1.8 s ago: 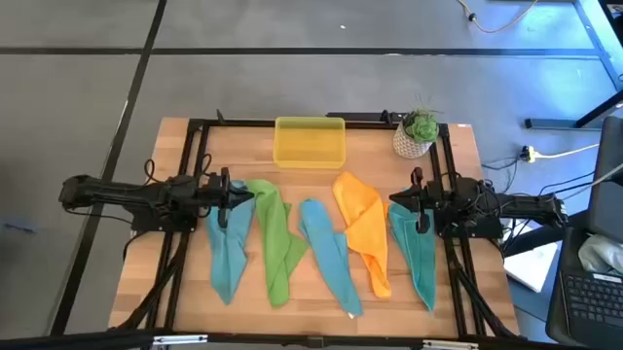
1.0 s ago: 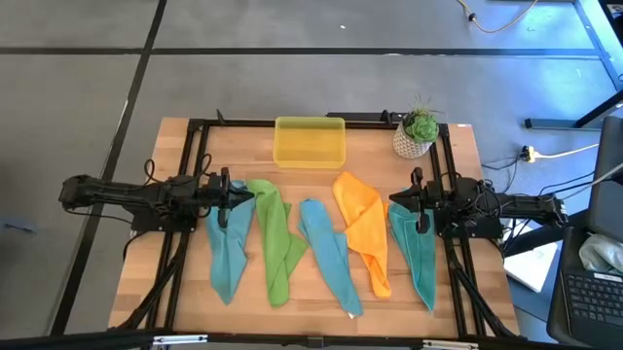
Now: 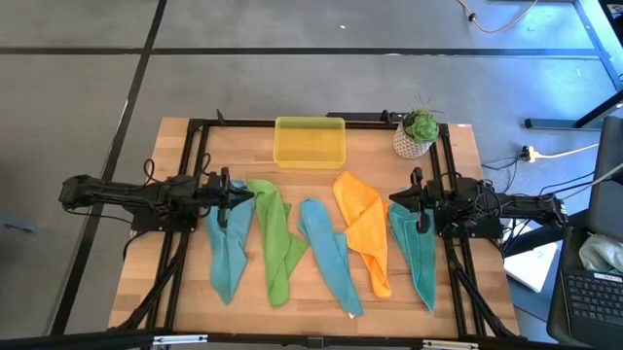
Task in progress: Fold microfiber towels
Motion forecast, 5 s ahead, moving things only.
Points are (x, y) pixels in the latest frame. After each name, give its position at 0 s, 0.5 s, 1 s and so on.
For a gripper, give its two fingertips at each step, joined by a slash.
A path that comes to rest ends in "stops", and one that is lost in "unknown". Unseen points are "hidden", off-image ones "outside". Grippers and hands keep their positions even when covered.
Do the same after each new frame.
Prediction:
turquoise towel: (229, 239) (229, 239) (229, 239) (229, 239) (229, 239) (233, 235) (247, 227) (275, 221) stops
green towel: (277, 242) (277, 242) (277, 242) (277, 242) (277, 242) (292, 232) (324, 215) (359, 204) (365, 202) stops
light blue towel: (330, 255) (330, 255) (330, 255) (330, 255) (330, 255) (335, 254) (349, 252) (370, 244) stops
orange towel: (365, 228) (365, 228) (365, 228) (365, 228) (365, 228) (368, 229) (383, 234) (405, 242) stops
teal towel: (416, 244) (416, 244) (416, 244) (416, 244) (416, 244) (416, 244) (419, 245) (431, 252) stops
robot's left gripper: (255, 195)/(255, 195) (253, 185)/(253, 186) (263, 197)/(263, 205) (237, 219)/(239, 227) (227, 235)/(231, 243) (226, 238)/(230, 246) (224, 241)/(228, 248) (225, 243)/(228, 251) (234, 238)/(237, 247) (249, 225)/(252, 233) (276, 223)/(276, 230)
robot's right gripper: (389, 198)/(389, 197) (393, 188)/(393, 187) (383, 195)/(382, 186) (338, 219)/(337, 205) (281, 244)/(278, 231) (271, 236)/(270, 224) (347, 221)/(346, 209) (381, 206)/(383, 194) (316, 225)/(315, 212) (316, 226)/(316, 215) (322, 231)/(322, 219)

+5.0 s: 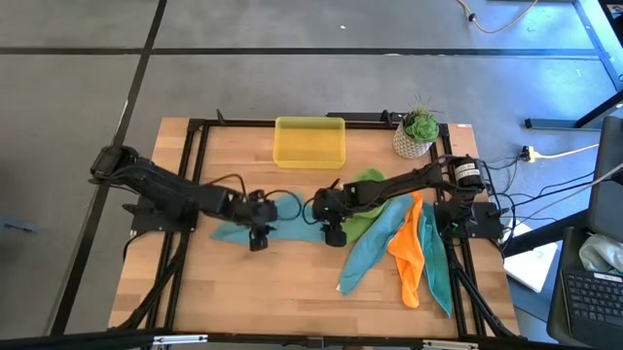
turquoise towel: (278, 221) (278, 221) (278, 221) (278, 221) (278, 221) (279, 230) stops
robot's left gripper: (276, 223)/(276, 230) (298, 212)/(297, 220) (314, 214)/(313, 222) (314, 219)/(314, 221) (313, 215)/(313, 215) (310, 233)/(310, 233) stops
robot's right gripper: (322, 231)/(322, 219) (335, 241)/(334, 229) (346, 234)/(347, 222) (359, 232)/(362, 219) (358, 231)/(361, 218) (340, 225)/(342, 212) (333, 237)/(333, 225) (334, 239)/(335, 227) stops

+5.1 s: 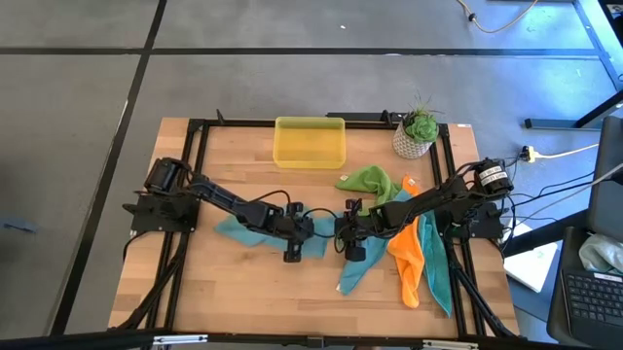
robot's left gripper: (308, 236)/(308, 237) (304, 257)/(304, 257) (288, 276)/(288, 276) (285, 279)/(285, 279) (285, 278)/(285, 278) (276, 281)/(276, 281) (272, 285)/(272, 285) (265, 292)/(265, 294) (264, 288)/(264, 293) (270, 299)/(269, 304) (270, 296)/(269, 302)
robot's right gripper: (339, 239)/(339, 226) (339, 230)/(339, 217) (330, 237)/(329, 224) (314, 222)/(317, 214) (297, 229)/(299, 220) (289, 211)/(290, 210) (292, 183)/(292, 182) (298, 185)/(299, 180) (318, 209)/(317, 193) (330, 243)/(324, 231) (336, 248)/(331, 236)

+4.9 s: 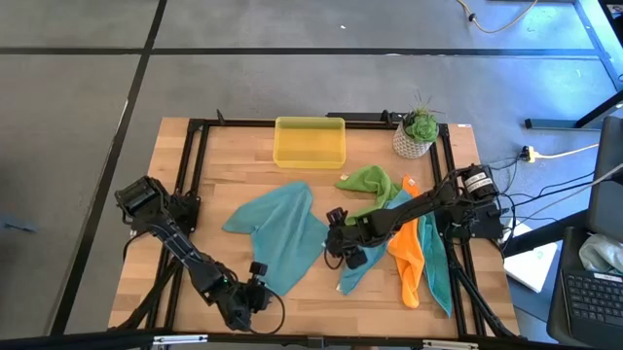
turquoise towel: (281, 234) (281, 234) (281, 235) (281, 236) (281, 236) (282, 239) (279, 235) (277, 228) stops
robot's left gripper: (271, 297)/(270, 301) (275, 288)/(273, 297) (278, 288)/(276, 297) (280, 289)/(278, 298) (277, 295)/(277, 295) (272, 292)/(272, 292) (266, 294)/(266, 294) (255, 255)/(255, 255) (250, 239)/(250, 239) (247, 238)/(247, 238) (249, 277)/(249, 277)
robot's right gripper: (335, 247)/(330, 235) (334, 248)/(330, 236) (333, 248)/(329, 235) (332, 248)/(329, 240) (335, 250)/(335, 249) (334, 257)/(334, 257) (338, 252)/(338, 252) (329, 209)/(329, 209) (325, 195)/(325, 194) (321, 190)/(321, 189) (349, 227)/(349, 227)

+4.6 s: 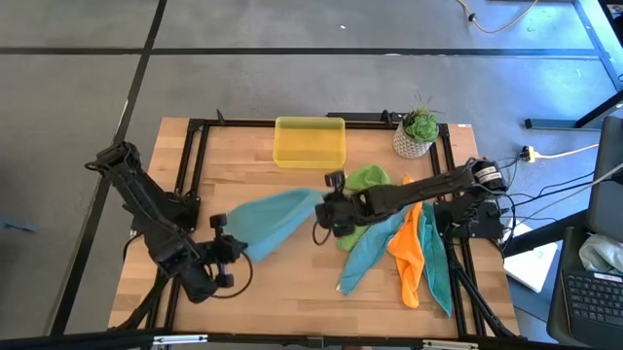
turquoise towel: (272, 223) (277, 226) (282, 229) (287, 232) (288, 232) (289, 233) (288, 235) (270, 256) (267, 253) (264, 250) (262, 248)
robot's left gripper: (248, 247)/(248, 247) (248, 281)/(248, 281) (261, 270)/(261, 271) (275, 262)/(275, 267) (283, 264)/(284, 270) (295, 267)/(295, 273) (289, 279)/(288, 284) (243, 292)/(242, 295) (227, 271)/(227, 271) stops
robot's right gripper: (326, 201)/(326, 201) (349, 236)/(349, 235) (347, 238)/(347, 238) (349, 233)/(349, 233) (348, 234)/(347, 231) (364, 212)/(364, 202) (363, 205)/(363, 195) (333, 232)/(333, 222) (319, 230)/(315, 220) (309, 231)/(307, 221) (303, 232)/(302, 222)

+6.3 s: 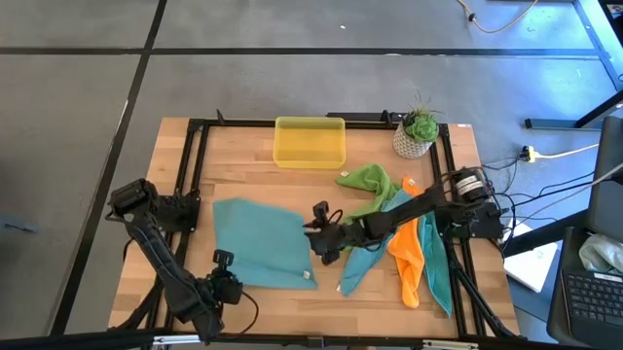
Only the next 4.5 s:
robot's left gripper: (234, 276)/(234, 276) (239, 289)/(239, 292) (233, 274)/(232, 282) (252, 269)/(250, 276) (254, 266)/(252, 273) (251, 273)/(249, 279) (247, 271)/(245, 277) (245, 272)/(244, 278) (243, 280)/(242, 284) (236, 281)/(236, 281)
robot's right gripper: (305, 234)/(303, 227) (322, 280)/(318, 266) (323, 286)/(320, 269) (323, 288)/(321, 273) (322, 292)/(320, 276) (320, 291)/(318, 276) (319, 289)/(317, 273) (317, 289)/(315, 278) (317, 284)/(317, 283) (315, 275)/(315, 274)

